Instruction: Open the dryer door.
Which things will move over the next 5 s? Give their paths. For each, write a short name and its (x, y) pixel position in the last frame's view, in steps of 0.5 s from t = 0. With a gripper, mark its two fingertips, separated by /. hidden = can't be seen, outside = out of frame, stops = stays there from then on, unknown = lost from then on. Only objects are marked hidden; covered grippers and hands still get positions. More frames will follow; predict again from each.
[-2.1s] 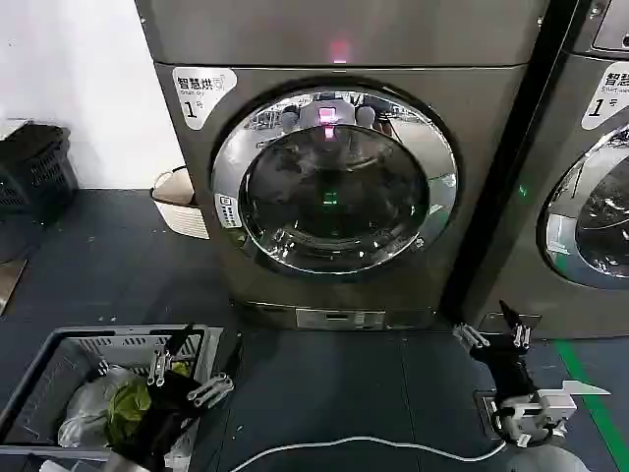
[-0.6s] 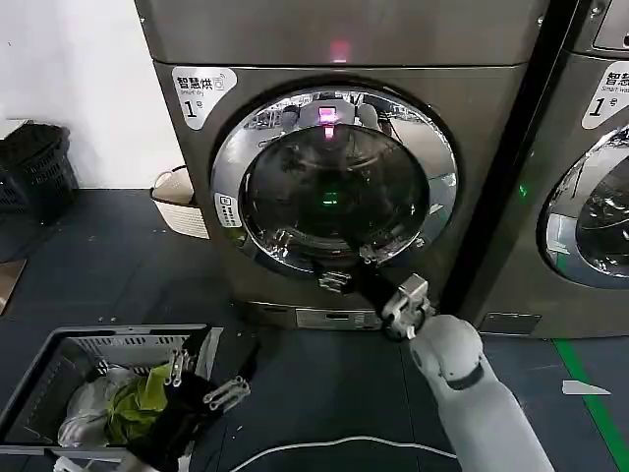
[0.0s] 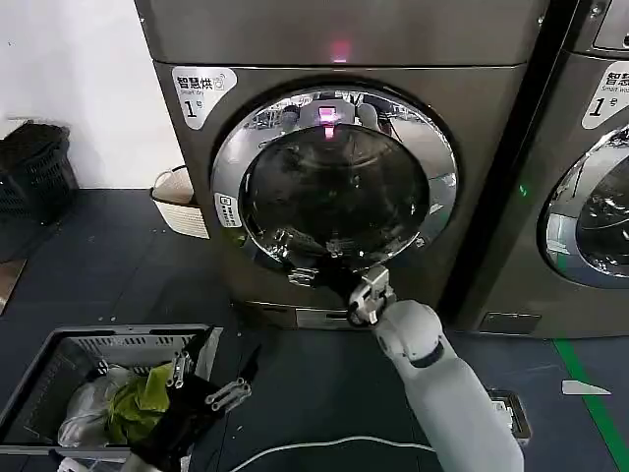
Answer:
round chrome and glass dryer door: (334, 182) (334, 182) (334, 182) (334, 182) (335, 182) (338, 181) (339, 180) (332, 182) (316, 185) (318, 192) (325, 200)
left gripper: (213, 325)/(261, 344) (214, 326)/(261, 344) (215, 326)/(263, 344) (217, 326)/(265, 344) (219, 326)/(266, 345) (219, 325)/(265, 345) (218, 325)/(264, 346) (209, 323)/(254, 343) (193, 318)/(237, 334) (153, 304)/(199, 315) (115, 286)/(163, 292)
right gripper: (281, 260)/(314, 234) (254, 253)/(290, 226) (238, 243)/(274, 220) (232, 242)/(264, 218) (225, 240)/(257, 216) (224, 238)/(255, 213) (221, 240)/(251, 215) (209, 247)/(242, 218) (185, 259)/(224, 222) (188, 279)/(227, 239) (201, 302)/(236, 254)

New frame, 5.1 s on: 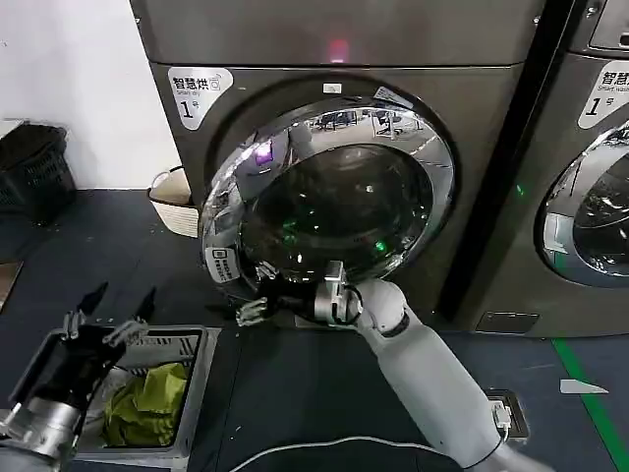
round chrome and glass dryer door: (327, 202) (330, 212) (333, 224) (338, 235) (341, 238) (349, 248) (378, 273) (426, 298) (479, 305) (533, 301) (556, 290)
left gripper: (107, 282)/(155, 287) (108, 261)/(154, 266) (123, 248)/(167, 255) (152, 243)/(192, 253) (192, 241)/(228, 257) (233, 250)/(266, 276) (278, 265)/(312, 295) (332, 286)/(366, 323) (393, 314)/(422, 360) (449, 327)/(478, 374) (501, 322)/(533, 369)
right gripper: (204, 307)/(239, 258) (231, 335)/(249, 285) (256, 358)/(264, 307) (291, 373)/(294, 319) (335, 360)/(340, 310) (407, 328)/(418, 284) (509, 313)/(527, 270) outside outside outside outside

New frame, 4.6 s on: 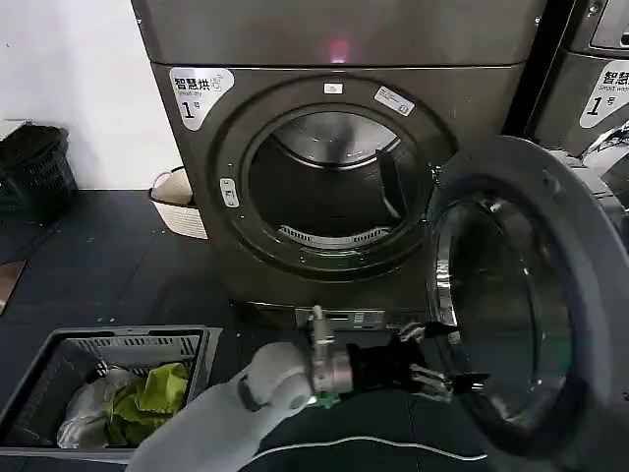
round chrome and glass dryer door: (544, 300) (560, 288) (576, 276) (579, 267) stops
left gripper: (460, 328)/(489, 376) (512, 320)/(544, 367) (563, 312)/(599, 359) (577, 295)/(615, 341) (562, 285)/(599, 329) (535, 271)/(573, 315) (478, 268)/(512, 311) (413, 268)/(443, 310) (344, 274)/(370, 315) (266, 299)/(279, 342) (199, 313)/(198, 361)

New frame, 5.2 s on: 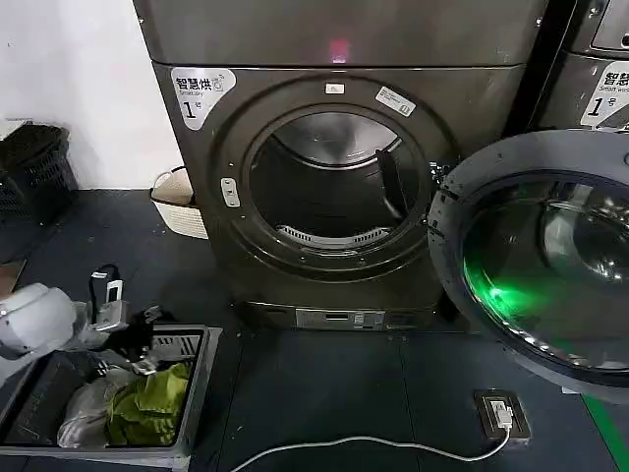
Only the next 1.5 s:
left gripper: (175, 317)/(169, 366) (143, 331)/(132, 378) (133, 340)/(114, 385) (129, 345)/(111, 390)

